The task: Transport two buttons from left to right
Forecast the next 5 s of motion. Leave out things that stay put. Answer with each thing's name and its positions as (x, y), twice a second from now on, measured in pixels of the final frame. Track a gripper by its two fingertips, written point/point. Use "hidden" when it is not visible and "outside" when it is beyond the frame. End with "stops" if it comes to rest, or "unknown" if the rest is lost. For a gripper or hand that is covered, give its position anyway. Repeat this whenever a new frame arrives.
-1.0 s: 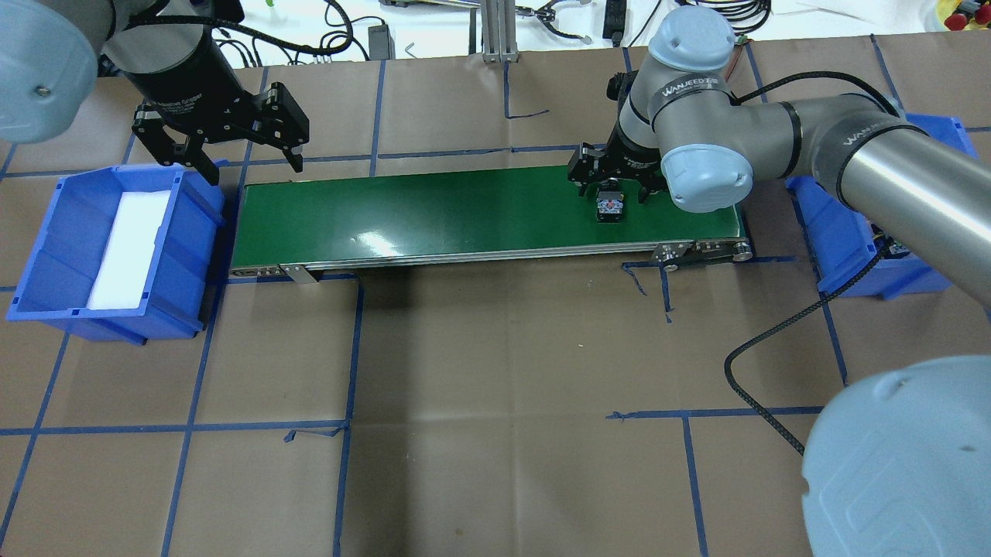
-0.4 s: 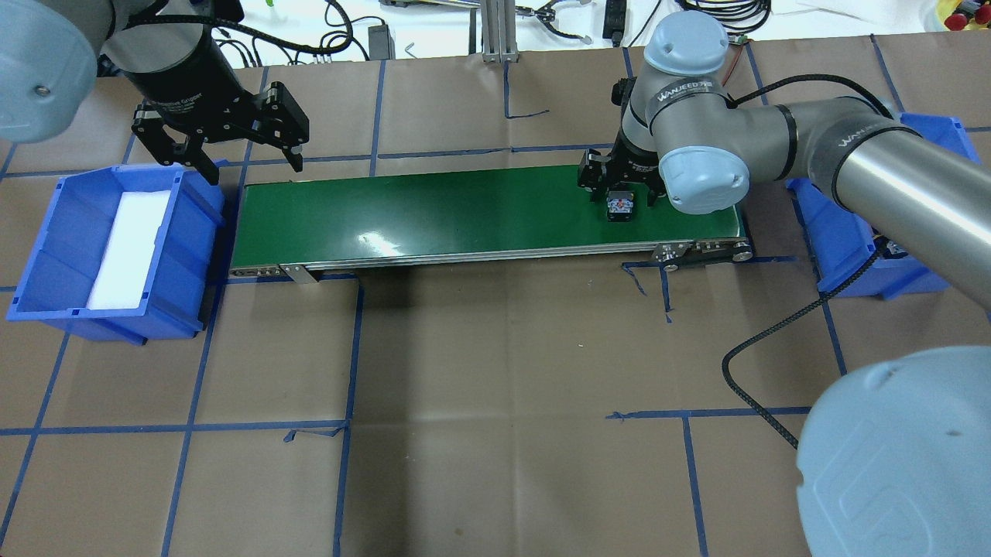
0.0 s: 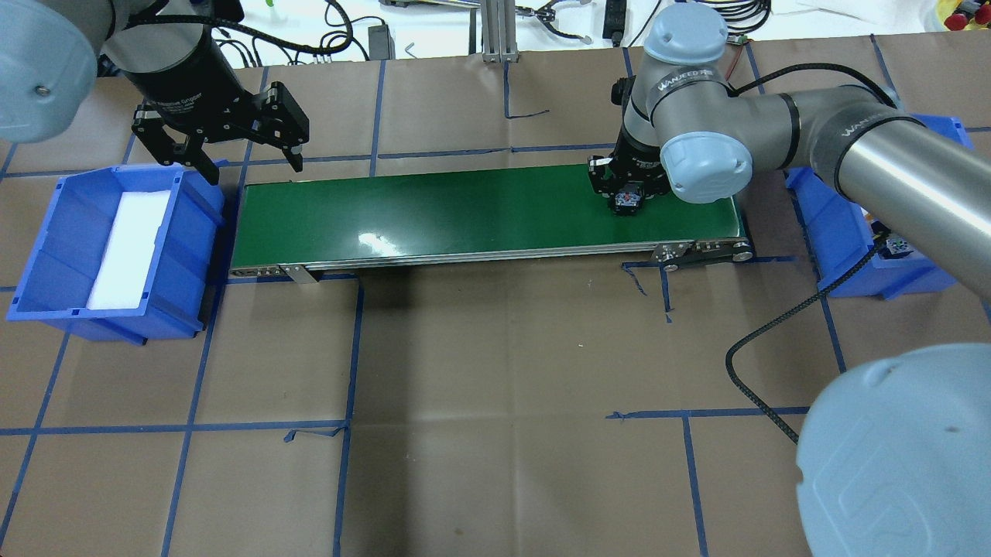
red-capped black push button: (627, 198) (645, 166) (831, 116) (902, 108) (893, 126) (871, 151) (865, 168) (864, 175) stops
robot's right gripper: (612, 203)/(638, 204) (641, 162)/(667, 161) (803, 115)/(833, 112) (905, 123)/(931, 115) (883, 148)/(906, 140) (863, 168)/(885, 161) (852, 186)/(874, 181) (853, 186)/(875, 181) (846, 186)/(879, 179) (856, 160)/(907, 147) (871, 115)/(931, 99)

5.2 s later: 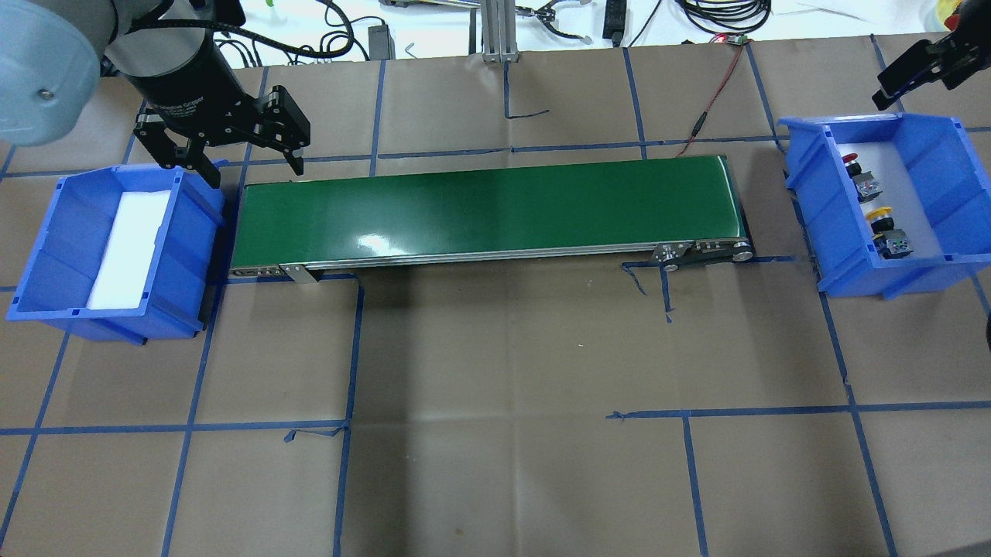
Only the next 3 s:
robot's right gripper: (878, 102)/(942, 83) (793, 132)/(861, 111) (699, 146)/(783, 146) (685, 161)/(772, 168) (687, 151)/(776, 159) (685, 152)/(774, 158) (677, 158)/(765, 164)

